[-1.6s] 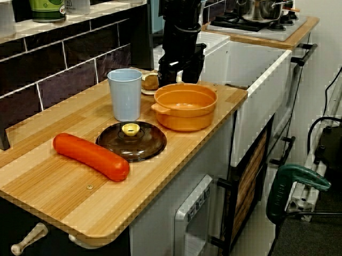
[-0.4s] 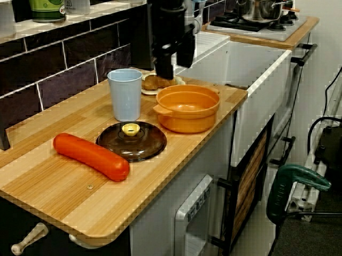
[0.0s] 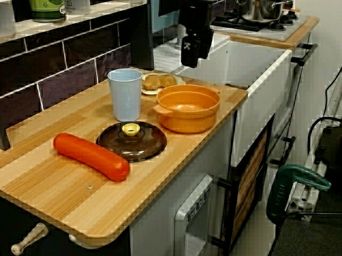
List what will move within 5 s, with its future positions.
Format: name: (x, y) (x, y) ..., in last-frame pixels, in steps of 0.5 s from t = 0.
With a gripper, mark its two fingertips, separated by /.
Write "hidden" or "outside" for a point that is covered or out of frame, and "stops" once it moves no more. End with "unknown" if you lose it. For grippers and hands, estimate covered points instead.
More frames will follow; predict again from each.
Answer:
brown toy chicken wing: (156, 81) (156, 81) (156, 81) (156, 81) (155, 81) (154, 81) (153, 81) (155, 72) (158, 64) (166, 65) (177, 73)
black robot gripper: (189, 67)/(201, 58) (190, 74)/(199, 65) (186, 77)/(193, 68) (177, 75)/(180, 66) (171, 79)/(173, 70) (166, 85)/(167, 77) (161, 91)/(161, 83) (167, 82)/(167, 74) (173, 72)/(173, 66) (183, 74)/(183, 67) (196, 82)/(196, 75)

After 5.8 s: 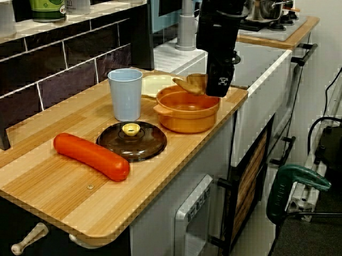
brown toy chicken wing: (195, 84) (192, 93) (188, 101) (186, 108) stops
black robot gripper: (216, 96)/(216, 89) (209, 98)/(211, 89) (202, 101)/(205, 90) (193, 104)/(196, 91) (176, 109)/(179, 95) (166, 116)/(168, 101) (153, 119)/(156, 104) (139, 121)/(143, 106) (130, 123)/(134, 108) (128, 126)/(133, 110) (126, 128)/(132, 113)

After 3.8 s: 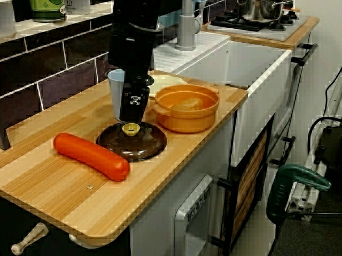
tinted lid with yellow knob: (131, 140) (131, 140) (131, 140) (131, 140) (131, 140) (131, 140) (131, 140) (131, 140) (131, 138) (129, 136) (127, 131)
black robot gripper: (130, 122)/(135, 107) (129, 125)/(133, 110) (127, 127)/(132, 112) (125, 130)/(131, 114) (125, 132)/(132, 116) (125, 135)/(133, 119) (126, 138)/(134, 125) (127, 141)/(135, 130) (126, 139)/(133, 130) (124, 135)/(132, 128) (121, 129)/(129, 123)

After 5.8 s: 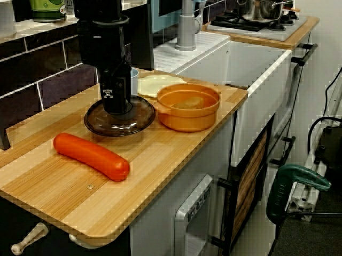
tinted lid with yellow knob: (120, 115) (126, 102) (133, 88) (155, 85) (174, 85) (188, 90) (195, 93) (193, 94) (190, 93) stops
light blue cup: (122, 92) (126, 90) (130, 89) stops
black robot gripper: (113, 113)/(123, 107) (120, 99)/(129, 93) (126, 85)/(135, 79) (149, 82)/(157, 76) (169, 82)/(177, 76) (184, 86)/(190, 81) (192, 89)/(198, 84) (190, 90)/(196, 85) (187, 90)/(193, 85) stops

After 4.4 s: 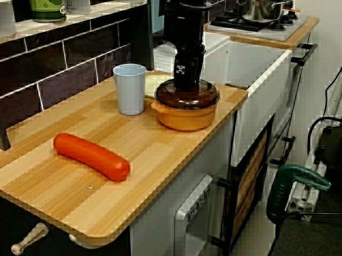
black robot gripper: (184, 90)/(190, 84) (185, 89)/(191, 84) (186, 88)/(192, 83) (187, 88)/(193, 82) (184, 90)/(192, 79) (183, 88)/(191, 74) (181, 83)/(191, 68) (180, 79)/(190, 62) (171, 76)/(182, 59) (149, 76)/(163, 60) (155, 70)/(169, 55)

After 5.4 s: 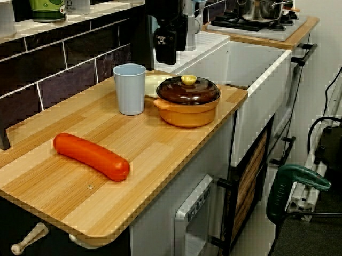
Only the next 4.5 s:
black robot gripper: (166, 64)/(178, 51) (166, 66)/(174, 58) (165, 71)/(171, 67) (164, 82)/(171, 79) (159, 84)/(166, 81) (154, 84)/(161, 81) (149, 84)/(156, 82) (158, 85)/(165, 82) (161, 78)/(168, 78) (164, 72)/(171, 73)

